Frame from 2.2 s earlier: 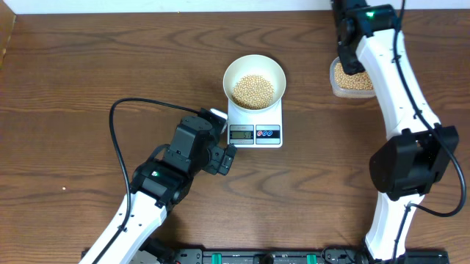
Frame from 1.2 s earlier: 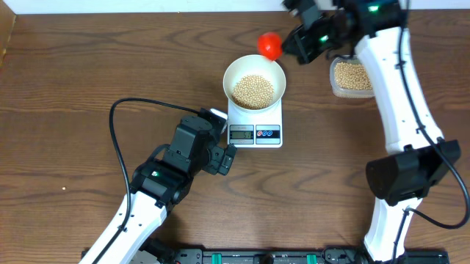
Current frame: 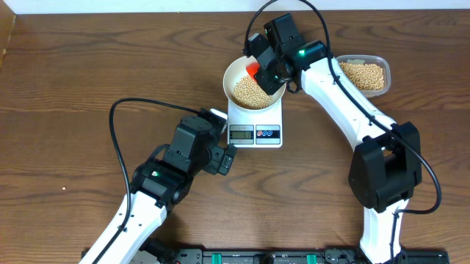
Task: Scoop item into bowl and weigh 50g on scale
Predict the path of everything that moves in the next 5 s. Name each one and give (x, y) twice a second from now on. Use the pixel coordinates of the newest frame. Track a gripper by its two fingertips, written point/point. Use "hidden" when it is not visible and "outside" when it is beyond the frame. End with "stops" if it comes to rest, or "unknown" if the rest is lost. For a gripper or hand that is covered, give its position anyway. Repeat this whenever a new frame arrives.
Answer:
red measuring scoop: (256, 72) (253, 73) (255, 73) (258, 73) (259, 74) (256, 79) (254, 77) (250, 75) (242, 83) (243, 88) (252, 78)
robot's right gripper: (263, 78)/(263, 78) (259, 79)/(259, 79) (254, 83)/(254, 83) (250, 87)/(250, 87) (274, 72)/(274, 72) (265, 79)/(265, 79) (260, 80)/(260, 80) (259, 79)/(259, 79) (246, 89)/(246, 89) (248, 92)/(248, 92) (266, 77)/(266, 77)

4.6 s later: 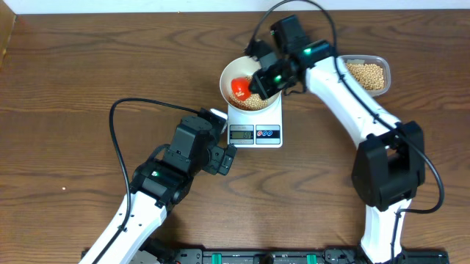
red measuring scoop: (245, 88) (254, 76) (264, 64) (287, 52) (325, 45) hidden hidden hidden (392, 49) (375, 67) (373, 80)
robot's right gripper: (252, 89)/(252, 89) (267, 75)/(267, 75) (276, 65)/(276, 65) (296, 54)/(296, 54) (370, 51)/(370, 51) (396, 65)/(396, 65) (385, 66)/(385, 66) (387, 63)/(387, 63) (390, 55)/(390, 55) (380, 68)/(380, 68) (373, 70)/(381, 81)

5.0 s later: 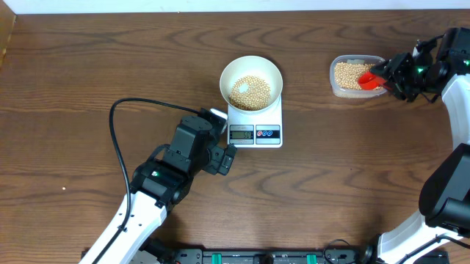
robot's right gripper: (373, 70)/(381, 81) (370, 75)/(387, 96) (371, 71)/(392, 93) (376, 66)/(404, 81) (396, 70)/(439, 74) (396, 95)/(441, 100) (396, 89)/(442, 90) (367, 112)/(416, 101) (355, 144)/(401, 135) (349, 147)/(392, 140) (346, 151)/(388, 143)

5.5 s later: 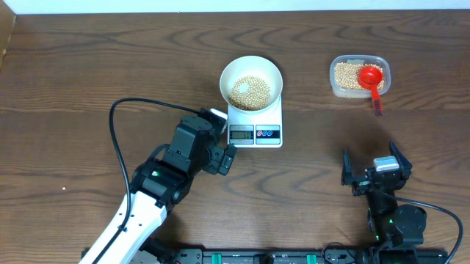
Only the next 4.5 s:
robot's left gripper: (198, 130)/(231, 146) (198, 130)/(231, 146) (198, 130)/(231, 146) (164, 109)/(203, 116) (109, 129)/(151, 124) (122, 147)/(161, 144) (123, 151)/(162, 148) stops

